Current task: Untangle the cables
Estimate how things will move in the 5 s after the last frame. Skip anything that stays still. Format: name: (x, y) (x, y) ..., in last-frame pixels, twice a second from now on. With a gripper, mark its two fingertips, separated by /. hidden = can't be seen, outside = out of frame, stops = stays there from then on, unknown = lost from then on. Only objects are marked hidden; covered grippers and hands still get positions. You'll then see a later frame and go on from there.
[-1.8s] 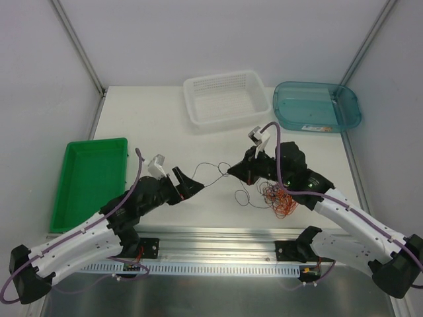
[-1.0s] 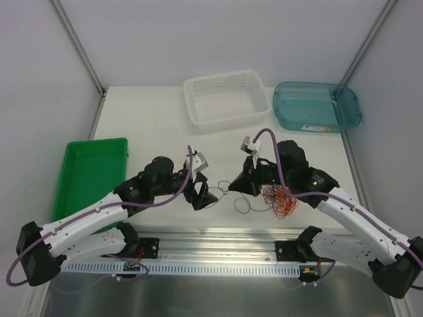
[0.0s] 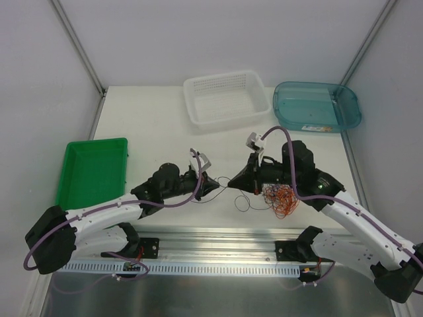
thin dark purple cable: (234, 195) (237, 193) (234, 163) (233, 103) (235, 53) (225, 91) (232, 108) stops
thin dark purple cable: (276, 188) (276, 188) (276, 188) (276, 188) (276, 188) (276, 188) (276, 188) (276, 188) (268, 188) (253, 189) (245, 190)
tangle of orange and black cables: (280, 197) (280, 197) (280, 197) (280, 197) (280, 196) (280, 196) (280, 196) (280, 196) (269, 195) (247, 195) (234, 192)
robot's left gripper: (219, 183)/(219, 184) (173, 182)/(181, 181) (163, 171)/(185, 170) (151, 170)/(175, 169) (149, 171)/(173, 172) (152, 170)/(175, 172) (154, 171)/(177, 173) (156, 171)/(179, 174) (166, 177)/(187, 180) (176, 189)/(196, 189) (194, 192)/(215, 191)
robot's right gripper: (228, 184)/(228, 184) (239, 175)/(239, 175) (233, 137)/(233, 137) (239, 57)/(239, 57) outside (239, 71)/(239, 71) (237, 107)/(250, 104) (263, 142)/(280, 142) (273, 195)/(282, 197) (224, 195)/(229, 192) (244, 187)/(251, 184)

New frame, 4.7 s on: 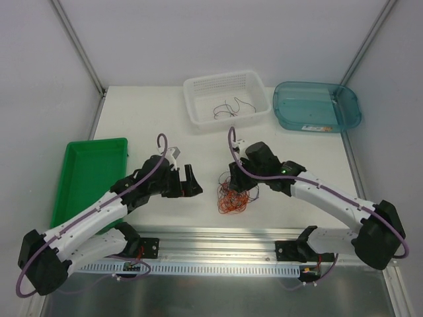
thin dark purple cable: (245, 190) (245, 190) (245, 189) (245, 189) (250, 191) (256, 194) (263, 204) (260, 204) (260, 204) (255, 201) (231, 193)
tangle of orange and black cables: (235, 195) (234, 190) (233, 185) (232, 180) (244, 182) (256, 185) (260, 195) (256, 197) (255, 197) (248, 194) (216, 184)
robot's left gripper: (183, 191)/(202, 190) (203, 185)/(223, 184) (204, 188)/(224, 186) (197, 178)/(215, 176) (202, 180)/(220, 184) (211, 175)/(227, 186) (219, 166)/(234, 182) (231, 166)/(245, 182) (243, 179)/(246, 185) (237, 168)/(238, 168) (228, 163)/(229, 163)
robot's right gripper: (230, 186)/(237, 182) (243, 191)/(249, 189) (242, 189)/(242, 189) (253, 143)/(253, 143) (268, 102)/(268, 102) (294, 53)/(294, 53) (251, 88)/(251, 88) (239, 100)/(239, 100) (237, 100)/(237, 100) (244, 142)/(254, 140) (240, 182)/(246, 180)

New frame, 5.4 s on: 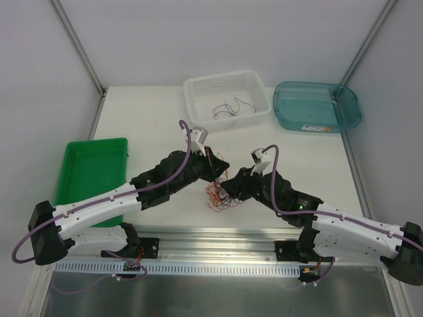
thin dark purple cable: (232, 194) (230, 190) (227, 180) (234, 192) (228, 192) (225, 192) (229, 191) (259, 183) (298, 175) (243, 207) (243, 209)
tangle of orange and black cables: (221, 190) (222, 185) (235, 168) (257, 168) (241, 178) (233, 184) (243, 180) (278, 151) (281, 150) (239, 198) (241, 202)
robot's left gripper: (229, 164)/(229, 164) (219, 159)/(220, 159) (164, 112)/(165, 112) (157, 104)/(158, 104) (178, 113)/(179, 113) (185, 133)/(186, 133) (156, 126)/(157, 126) (121, 129)/(122, 129) (128, 130)/(129, 130) (175, 177)/(192, 177) (209, 191)/(227, 193)
robot's right gripper: (221, 183)/(228, 182) (228, 179)/(228, 179) (272, 180)/(272, 180) (276, 166)/(276, 166) (255, 172)/(268, 173) (229, 182)/(241, 180) (240, 183)/(240, 183) (303, 156)/(303, 156) (301, 136)/(301, 136) (246, 186)/(253, 185) (257, 186)/(267, 186)

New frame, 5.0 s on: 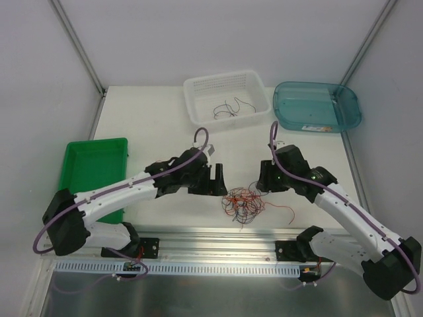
thin dark purple cable: (243, 209) (243, 210) (248, 195) (248, 192) (245, 194) (245, 190) (254, 147) (267, 94) (229, 94) (222, 106) (222, 108)
tangle of orange and black cables: (241, 202) (241, 202) (226, 190) (195, 174) (183, 176) (180, 177) (184, 187) (185, 190) (197, 194) (200, 194) (199, 189)
robot's left gripper: (209, 191)/(227, 193) (224, 198)/(238, 200) (215, 185)/(215, 185) (178, 167)/(179, 167) (169, 163)/(169, 163) (167, 165)/(168, 165) (167, 180)/(168, 180) (171, 184)/(172, 184) (186, 185)/(187, 185) (191, 186)/(191, 185) (189, 180)/(190, 180)
robot's right gripper: (257, 187)/(267, 186) (249, 201)/(259, 201) (257, 200)/(257, 200) (257, 195)/(262, 194) (254, 190)/(263, 189) (243, 192)/(246, 191) (279, 126)/(279, 126) (273, 85)/(273, 85) (236, 82)/(236, 82) (228, 109)/(240, 106) (222, 186)/(231, 179)

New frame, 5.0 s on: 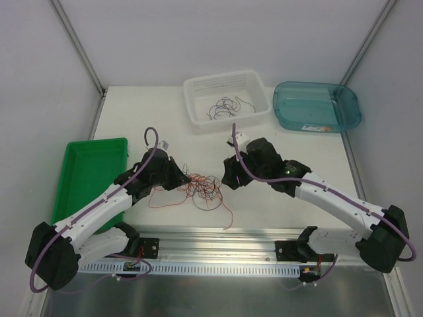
tangle of orange and black cables: (200, 190) (195, 186) (192, 189) (194, 189) (194, 189) (194, 188) (193, 186) (234, 187) (242, 186) (240, 186) (218, 182)
robot's left gripper: (189, 180)/(190, 180) (189, 176)/(189, 175) (179, 184)/(181, 182) (174, 188)/(185, 182) (176, 191)/(189, 185) (178, 187)/(181, 185) (172, 182)/(174, 181) (161, 178)/(162, 176) (193, 172)/(211, 168) (221, 186)/(231, 185) (186, 175)/(187, 175)
robot's right gripper: (222, 181)/(232, 174) (200, 204)/(208, 197) (201, 200)/(210, 195) (214, 197)/(223, 192) (218, 204)/(227, 200) (223, 209)/(228, 206) (231, 206)/(231, 206) (280, 187)/(280, 187) (268, 184)/(268, 184) (264, 186)/(264, 186) (280, 185)/(280, 185)

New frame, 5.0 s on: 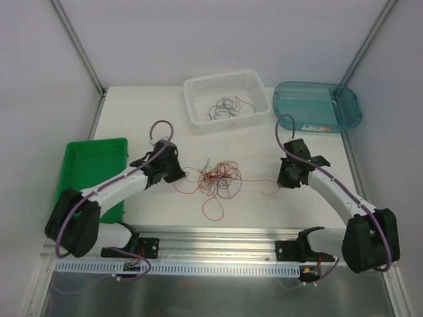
tangle of orange and black cables: (218, 182) (210, 178) (168, 181) (178, 185) (201, 197) (225, 209) (229, 211) (234, 200) (252, 175) (268, 161) (258, 176)
robot's left gripper: (186, 175)/(186, 175) (150, 171)/(151, 171) (134, 143)/(134, 143) (179, 155)/(179, 155) (179, 174)/(190, 172) (195, 196)/(207, 196) (208, 202)/(216, 201) (210, 199)/(211, 199) (169, 170)/(170, 170) (150, 164)/(151, 163) (155, 157)/(156, 157)
robot's right gripper: (280, 185)/(280, 185) (306, 159)/(306, 159) (329, 122)/(329, 122) (239, 184)/(248, 183) (234, 182)/(244, 179) (225, 201)/(234, 196) (222, 207)/(228, 205) (231, 199)/(231, 199) (272, 155)/(272, 155) (306, 144)/(306, 144) (293, 175)/(293, 175)

